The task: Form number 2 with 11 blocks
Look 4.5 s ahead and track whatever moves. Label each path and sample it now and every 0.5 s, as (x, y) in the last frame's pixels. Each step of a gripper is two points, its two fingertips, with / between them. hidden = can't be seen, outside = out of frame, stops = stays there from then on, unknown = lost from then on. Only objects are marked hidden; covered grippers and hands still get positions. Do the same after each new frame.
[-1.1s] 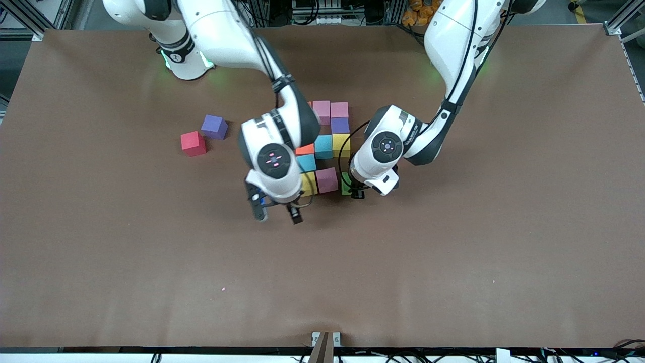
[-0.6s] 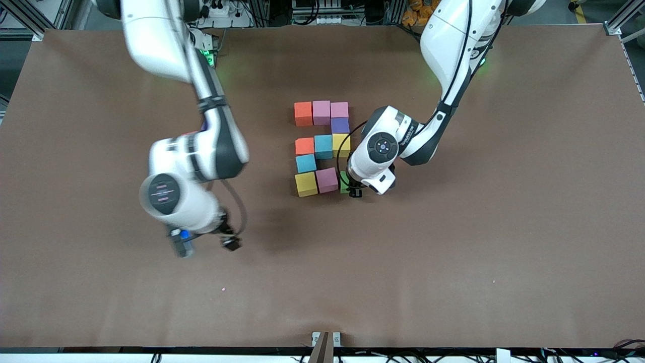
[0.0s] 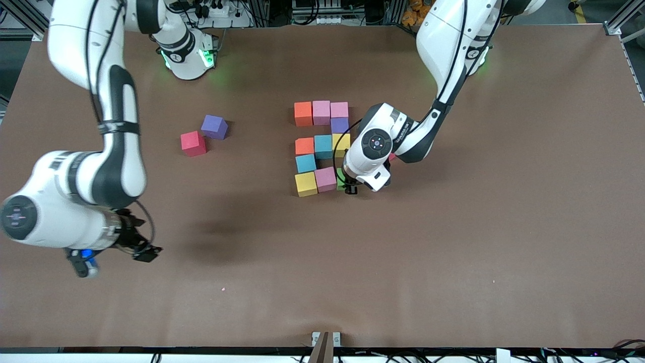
robot's left gripper: (345, 186)/(344, 172) (347, 192)/(345, 168) (346, 197)/(345, 170) (367, 194)/(379, 168) (401, 182)/(429, 164) (439, 167)/(474, 155) (479, 158)/(517, 150) (509, 141)/(548, 138) (511, 132)/(550, 129) (517, 125)/(558, 121)
robot's right gripper: (141, 224)/(157, 250) (131, 225)/(147, 249) (131, 225)/(148, 249) (124, 226)/(143, 248) (95, 218)/(124, 229) (80, 200)/(114, 203) (82, 177)/(119, 174) (71, 162)/(111, 160) (59, 157)/(100, 155) (44, 143)/(88, 141)

